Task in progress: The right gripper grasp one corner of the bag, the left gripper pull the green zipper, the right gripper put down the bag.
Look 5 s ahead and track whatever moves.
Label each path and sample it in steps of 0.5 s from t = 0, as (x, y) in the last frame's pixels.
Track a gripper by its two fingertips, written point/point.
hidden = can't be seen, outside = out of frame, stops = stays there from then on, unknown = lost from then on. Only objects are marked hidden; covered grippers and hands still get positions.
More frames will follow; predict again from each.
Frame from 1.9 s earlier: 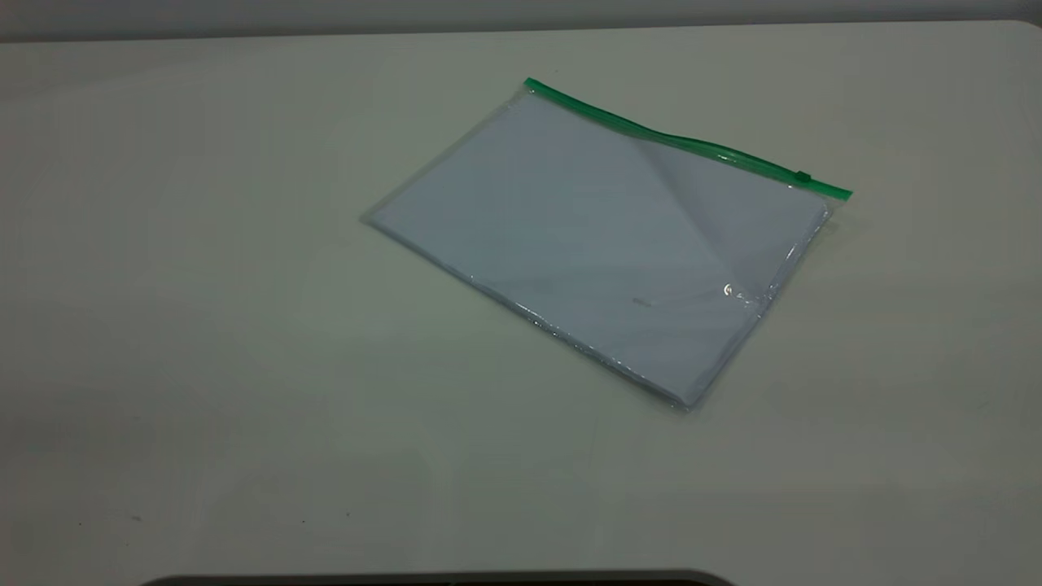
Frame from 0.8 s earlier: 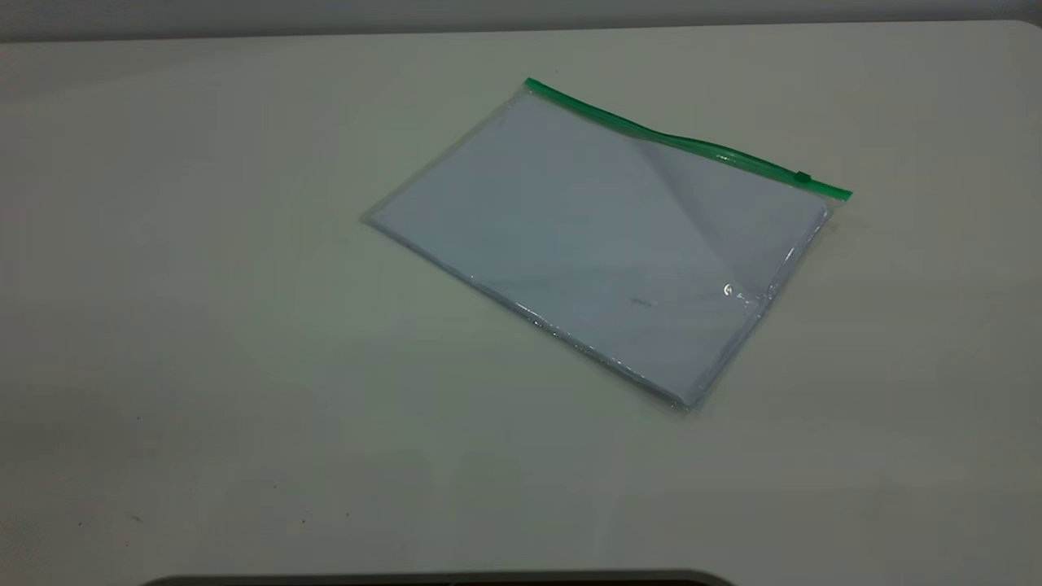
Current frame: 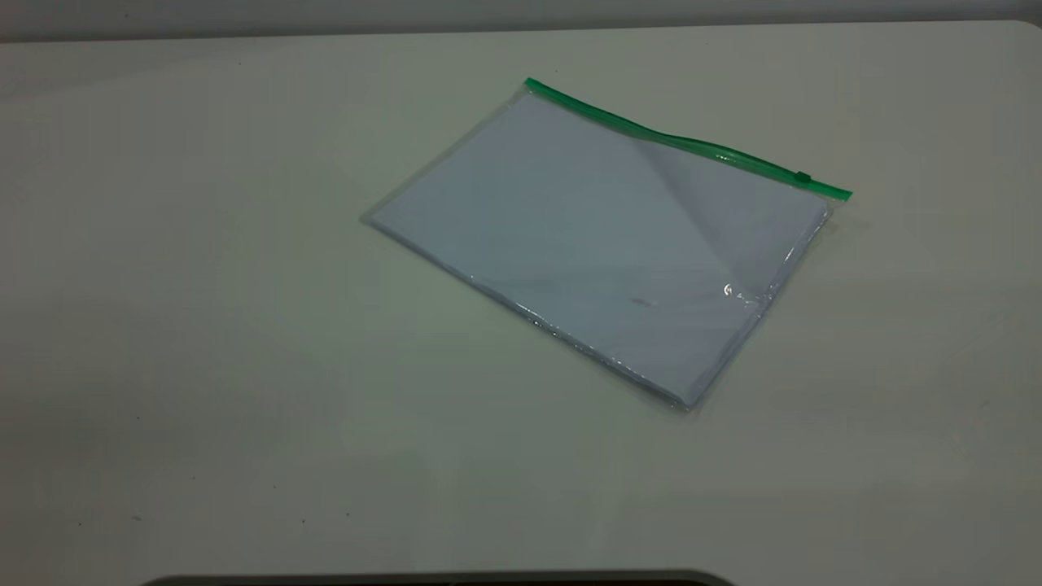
clear plastic bag with green zipper: (611, 231) (611, 231) (611, 231) (611, 231) (611, 231) (611, 231) (611, 231) (606, 228) (572, 229) (535, 232) (526, 233)
robot's left gripper: outside outside outside outside outside outside outside outside outside (551, 35)/(579, 40) (641, 95)/(664, 110)
robot's right gripper: outside outside (1003, 83)/outside (804, 171)/(847, 186) (813, 175)/(843, 197) (800, 211)/(829, 230) (810, 222)/(836, 241) (772, 203)/(791, 218) (751, 185)/(752, 186) (685, 171)/(686, 172) (684, 172)/(686, 172)

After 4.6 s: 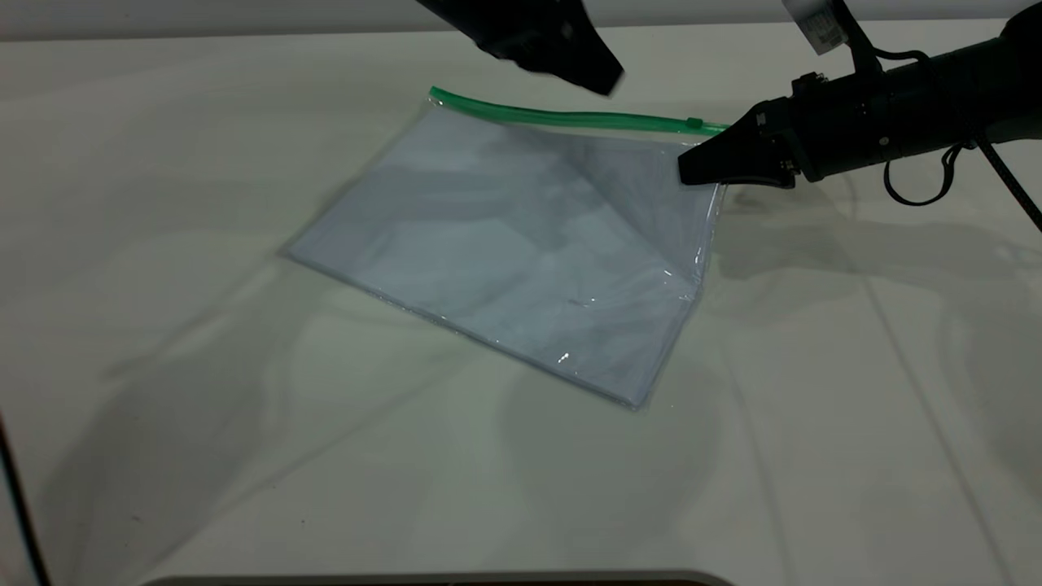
clear plastic bag with green zipper: (526, 233) (526, 233) (526, 233) (526, 233) (526, 235) (526, 236) (526, 236) (519, 237) (503, 239) (489, 242) (482, 245)
robot's left gripper: (588, 66)/(613, 75) (655, 109)/(678, 125) (687, 104)/(711, 120) (689, 99)/(713, 114) (690, 115)/(709, 126) (697, 120)/(704, 124) (699, 121)/(700, 122) (694, 108)/(694, 108) (645, 68)/(645, 68) (626, 99)/(639, 105) (646, 114)/(661, 120)
robot's right gripper: (685, 171)/(686, 171) (684, 172)/(686, 173) (684, 172)/(686, 173) (684, 172)/(686, 173) (684, 174)/(686, 175) (684, 174)/(686, 175) (684, 174)/(686, 175) (683, 176)/(684, 177) (656, 179)/(657, 179) (646, 167)/(647, 167) (637, 172)/(638, 172)

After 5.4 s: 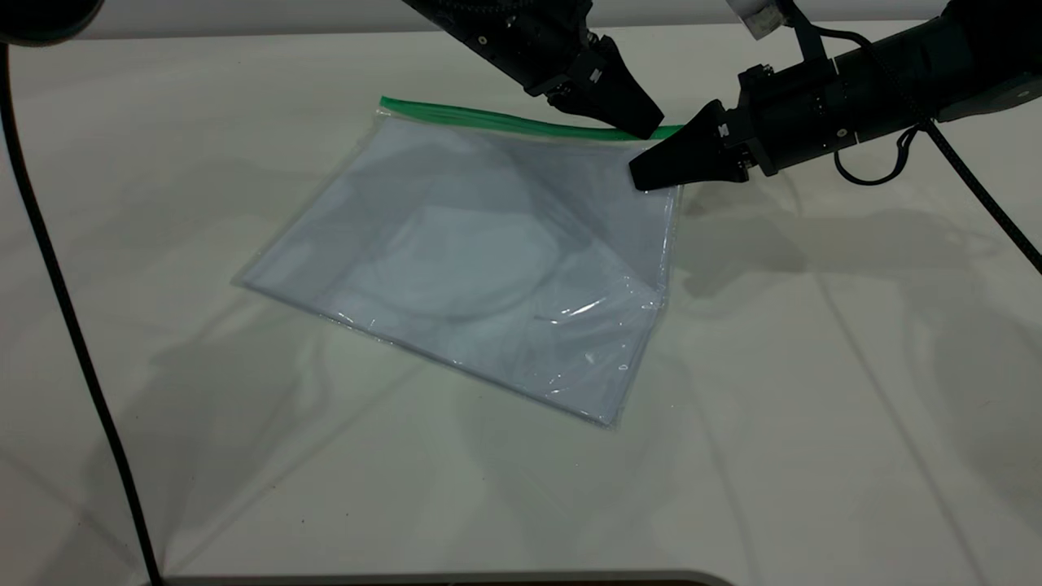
clear plastic bag with green zipper: (482, 247) (482, 249) (482, 247) (510, 244) (539, 241) (567, 238) (580, 235) (591, 231) (603, 228) (618, 237) (625, 239)
robot's left gripper: (647, 122)/(655, 126) (647, 130)/(654, 135) (650, 128)/(653, 130) (650, 116)/(652, 117) (635, 108)/(637, 109) (586, 99)/(588, 101) (514, 89)/(516, 90) (449, 78)/(452, 79) (441, 77)/(444, 78) (438, 76)/(441, 78) (433, 44)/(444, 45)
robot's right gripper: (637, 174)/(638, 174) (637, 175)/(638, 175) (638, 175)/(639, 175) (671, 156)/(672, 156) (700, 141)/(700, 142) (726, 137)/(727, 138) (758, 133)/(759, 134) (766, 137)/(767, 137) (768, 138)/(769, 139) (769, 141)/(770, 142) (774, 141)/(780, 144)

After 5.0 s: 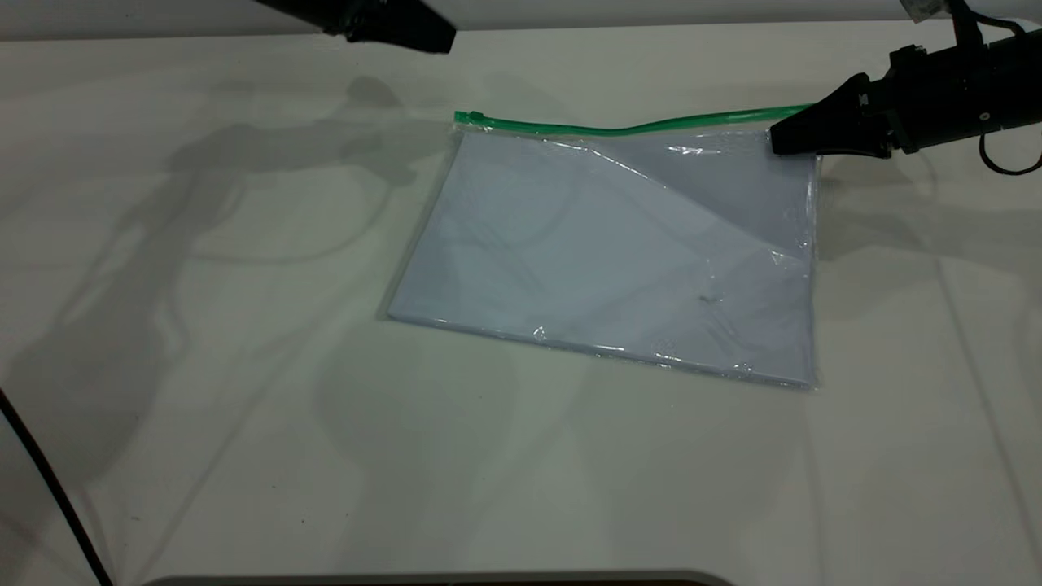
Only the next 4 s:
robot's left gripper: (436, 39)/(449, 39) outside outside outside outside outside outside outside outside
robot's right gripper: (774, 140)/(782, 143) (878, 12)/(914, 8) outside outside outside outside outside outside outside

